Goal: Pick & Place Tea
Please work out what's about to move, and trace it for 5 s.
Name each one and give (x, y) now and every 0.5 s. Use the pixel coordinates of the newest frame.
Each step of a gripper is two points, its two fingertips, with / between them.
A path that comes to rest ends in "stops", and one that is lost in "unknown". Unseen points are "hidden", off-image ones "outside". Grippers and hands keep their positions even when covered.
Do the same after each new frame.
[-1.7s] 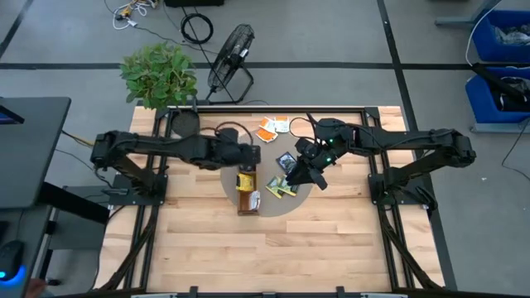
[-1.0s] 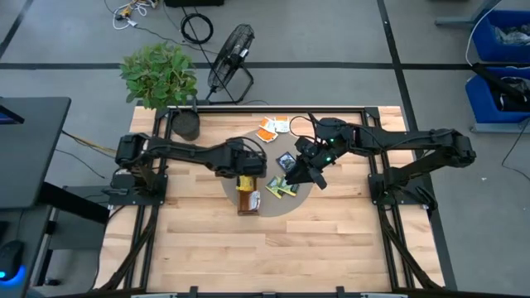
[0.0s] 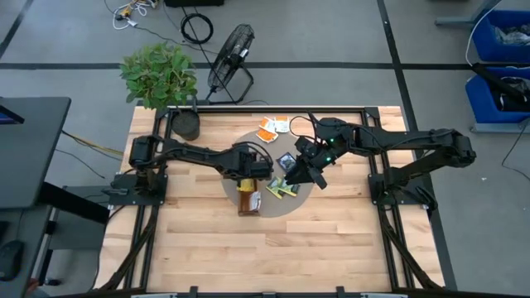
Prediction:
robot's left gripper: (249, 162)/(249, 162) (245, 160)/(246, 160) (241, 160)/(245, 160) (240, 156)/(244, 157) (247, 150)/(251, 151) (253, 160)/(257, 162) (250, 171)/(253, 174) (248, 167)/(250, 170) (248, 164)/(250, 167) stops
robot's right gripper: (287, 184)/(285, 180) (286, 184)/(285, 179) (286, 184)/(285, 179) (288, 185)/(286, 180) (297, 180)/(297, 174) (293, 175)/(299, 165) (288, 165)/(298, 159) stops

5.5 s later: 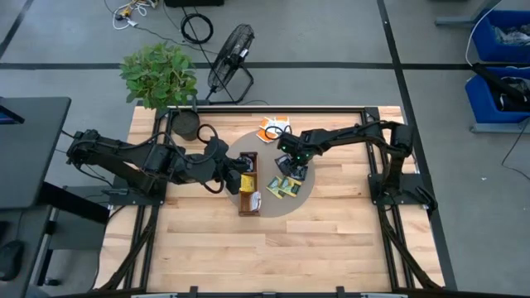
dark tea packet: (285, 163) (286, 161) (282, 149) (274, 129) (270, 126) (266, 122) (264, 120) (265, 121) (266, 126) (263, 141) (259, 159)
robot's left gripper: (247, 163)/(250, 166) (247, 160)/(250, 163) (247, 158)/(250, 161) (244, 144)/(248, 146) (247, 127)/(252, 128) (253, 124)/(263, 124) (259, 125)/(269, 126) (263, 125)/(265, 125) (265, 129)/(265, 129) (254, 162)/(254, 162) (254, 161)/(254, 161)
robot's right gripper: (290, 168)/(298, 162) (294, 164)/(295, 163) (289, 154)/(289, 154) (281, 132)/(281, 132) (272, 124)/(272, 124) (269, 129)/(269, 129) (268, 129)/(268, 129) (269, 129)/(269, 129) (267, 135)/(268, 134) (273, 156)/(274, 151) (269, 164)/(269, 156)

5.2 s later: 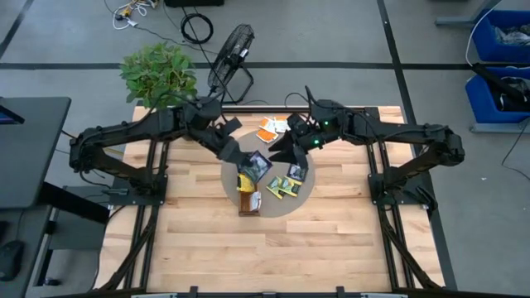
dark tea packet: (258, 166) (258, 160) (258, 160) (262, 158) (267, 157) (279, 149) (293, 131) (292, 113) (288, 104) (286, 98) (287, 98)
robot's left gripper: (253, 165)/(253, 165) (256, 158)/(256, 158) (256, 159)/(256, 159) (256, 158)/(256, 158) (259, 147)/(259, 147) (258, 144)/(259, 146) (241, 112)/(248, 119) (252, 103)/(259, 107) (262, 98)/(270, 100) (264, 100)/(272, 101) (272, 103)/(279, 103)
robot's right gripper: (269, 160)/(269, 151) (264, 163)/(263, 155) (263, 161)/(261, 157) (262, 159)/(262, 158) (270, 149)/(270, 148) (280, 153)/(280, 152) (299, 130)/(299, 130) (298, 115)/(298, 115) (287, 102)/(287, 102) stops

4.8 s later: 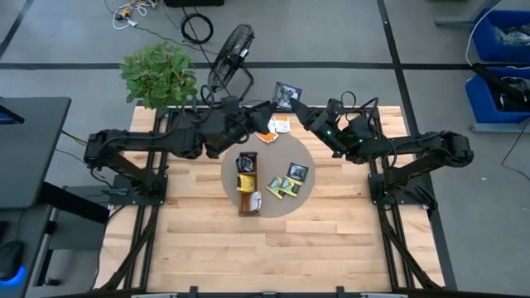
dark tea packet: (287, 97) (286, 99) (284, 101) (275, 113) (263, 129) (252, 144) (246, 157) (246, 160) hidden hidden hidden
robot's left gripper: (270, 102)/(277, 103) (274, 103)/(279, 103) (277, 103)/(277, 103) (276, 104)/(276, 104) (264, 112)/(264, 112) (244, 143)/(244, 143) (244, 159)/(244, 159) (242, 160)/(242, 160) (242, 158)/(242, 158) (247, 159)/(247, 159) (249, 157)/(249, 157)
robot's right gripper: (290, 99)/(290, 99) (289, 100)/(289, 100) (287, 103)/(286, 103) (285, 105)/(285, 105) (284, 114)/(283, 112) (302, 112)/(302, 110) (300, 115)/(301, 113) stops

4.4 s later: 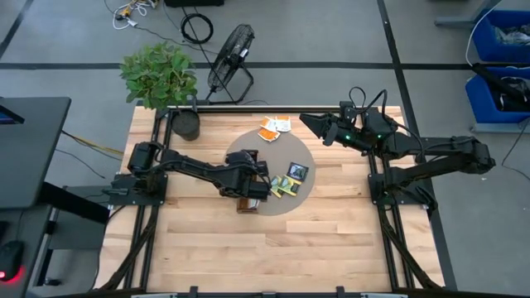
robot's left gripper: (246, 159)/(247, 159) (247, 157)/(248, 157) (250, 157)/(250, 157) (249, 157)/(249, 157) (249, 157)/(249, 157) (252, 161)/(252, 161) (250, 161)/(253, 161) (239, 154)/(248, 155) (238, 152)/(247, 155) (239, 156)/(248, 160) (240, 164)/(248, 169)
robot's right gripper: (300, 117)/(300, 115) (300, 117)/(300, 115) (299, 117)/(300, 115) (299, 117)/(300, 115) (299, 117)/(300, 116) (299, 118)/(299, 117) (299, 119)/(299, 117) (299, 119)/(299, 118) (298, 157)/(301, 153) (299, 178)/(303, 164) (302, 182)/(304, 168)

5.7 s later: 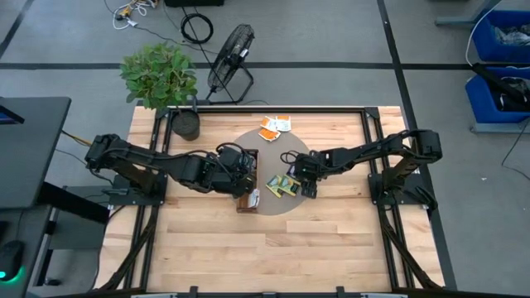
dark tea packet: (297, 172) (297, 172) (294, 169) (280, 166) (276, 168) (275, 170) (275, 170) (275, 170) (276, 166) (277, 162) (277, 158)
robot's left gripper: (241, 164)/(250, 169) (242, 164)/(250, 169) (242, 163)/(250, 168) (250, 158)/(256, 167) (268, 161)/(267, 170) (275, 171)/(271, 179) (276, 167)/(273, 174) (275, 170)/(274, 170) (275, 169)/(275, 169) (275, 172)/(275, 173) (270, 143)/(270, 143)
robot's right gripper: (303, 185)/(305, 174) (303, 181)/(303, 180) (299, 177)/(299, 177) (283, 175)/(283, 175) (282, 178)/(282, 178) (281, 180)/(281, 180) (280, 180)/(280, 180) (280, 180)/(280, 180) (287, 178)/(286, 173) (293, 170)/(291, 164) (287, 168)/(284, 158)

